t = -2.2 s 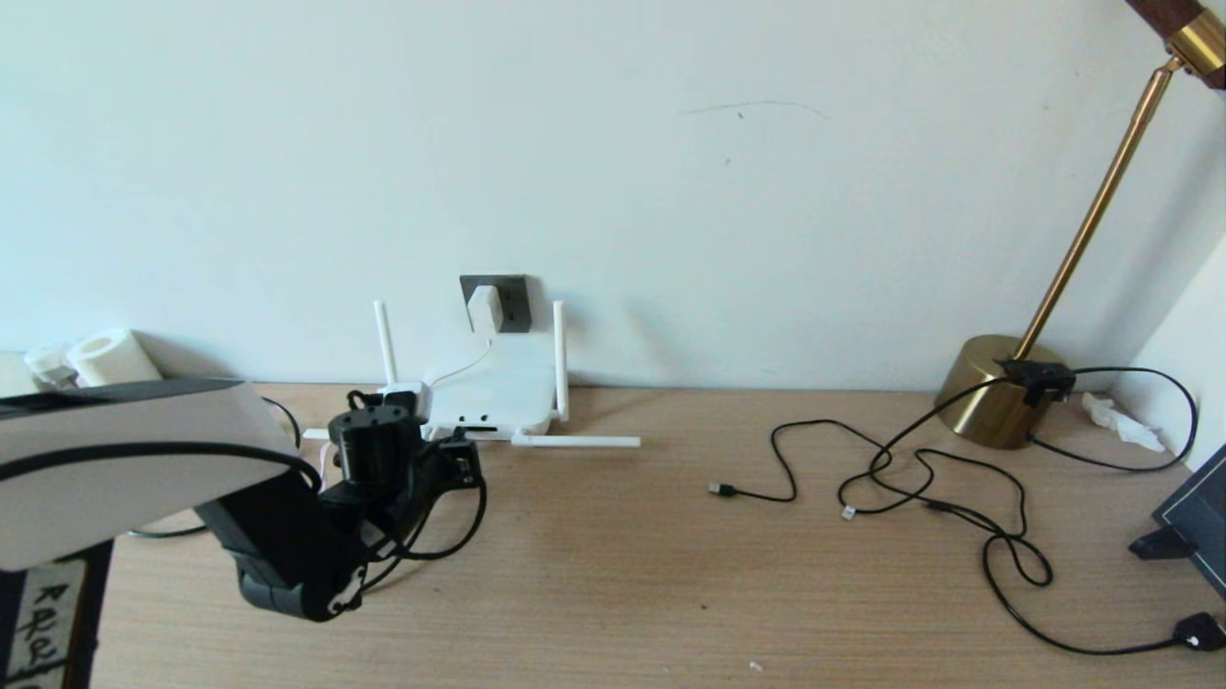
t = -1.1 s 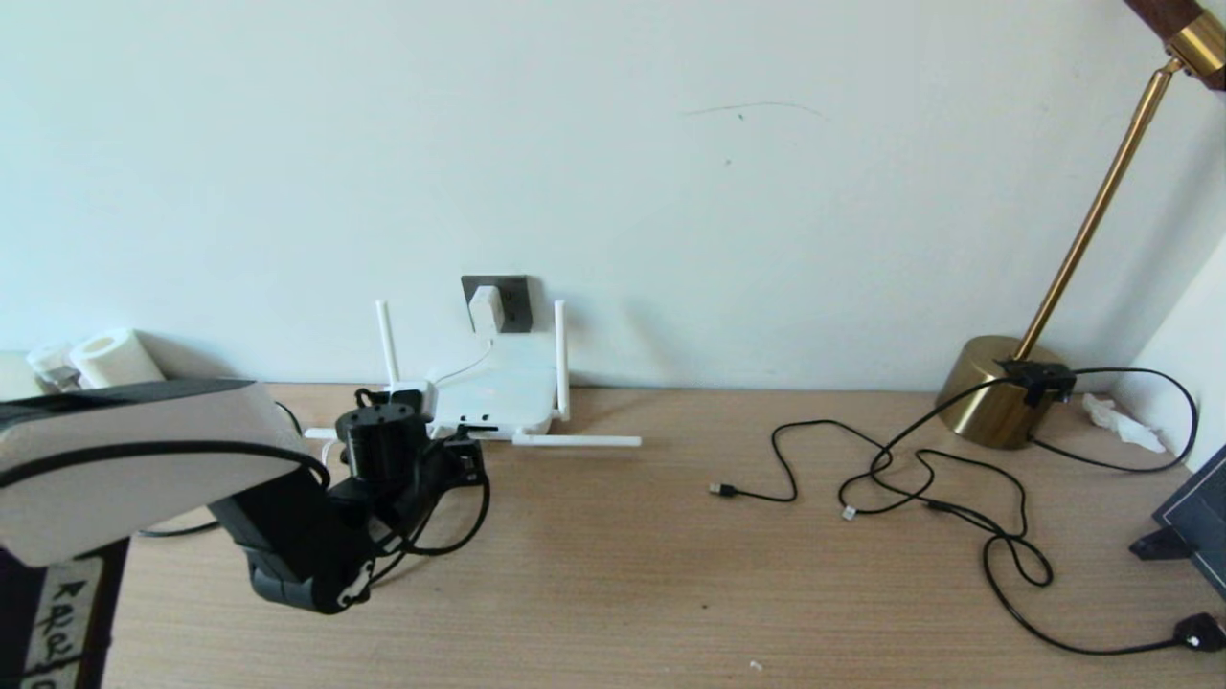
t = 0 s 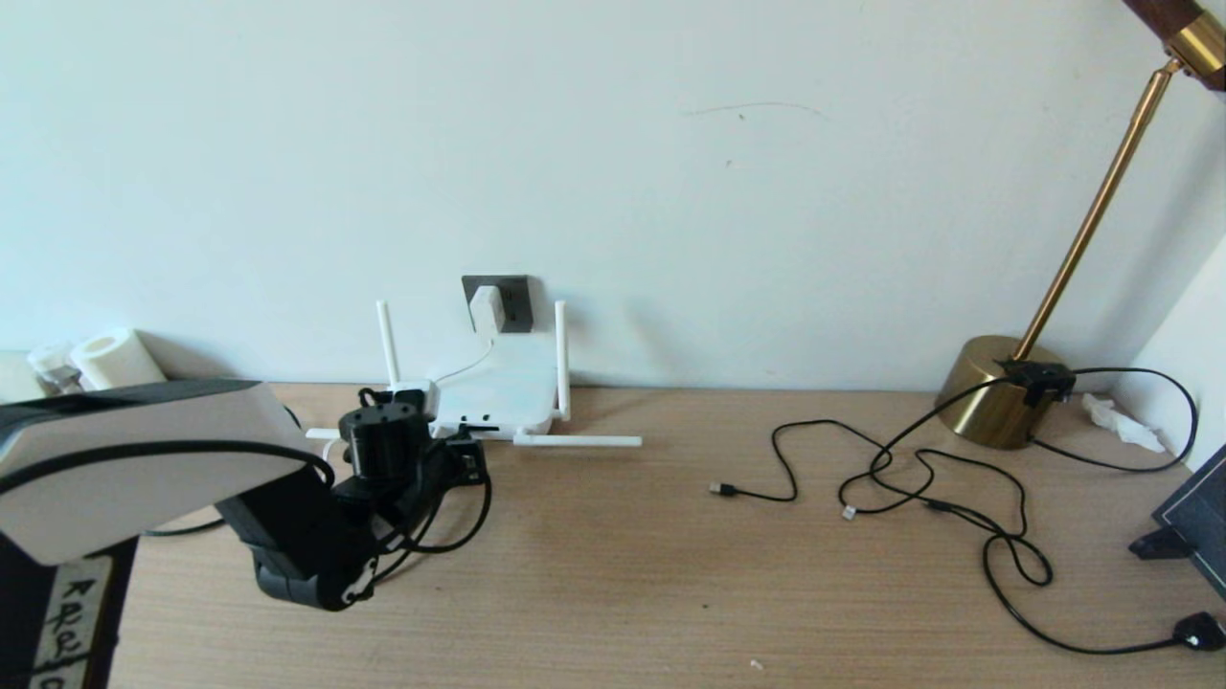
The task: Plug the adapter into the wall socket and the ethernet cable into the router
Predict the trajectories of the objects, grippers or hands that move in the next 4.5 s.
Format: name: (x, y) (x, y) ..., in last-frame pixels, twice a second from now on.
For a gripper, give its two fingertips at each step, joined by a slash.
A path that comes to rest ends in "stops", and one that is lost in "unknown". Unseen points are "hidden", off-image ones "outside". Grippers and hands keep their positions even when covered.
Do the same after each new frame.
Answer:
robot's left gripper: (450, 432)/(455, 432) (445, 424)/(464, 424) (426, 428)/(482, 428) (412, 430)/(487, 433) (398, 374)/(417, 375) (171, 515)/(176, 516) outside outside stops

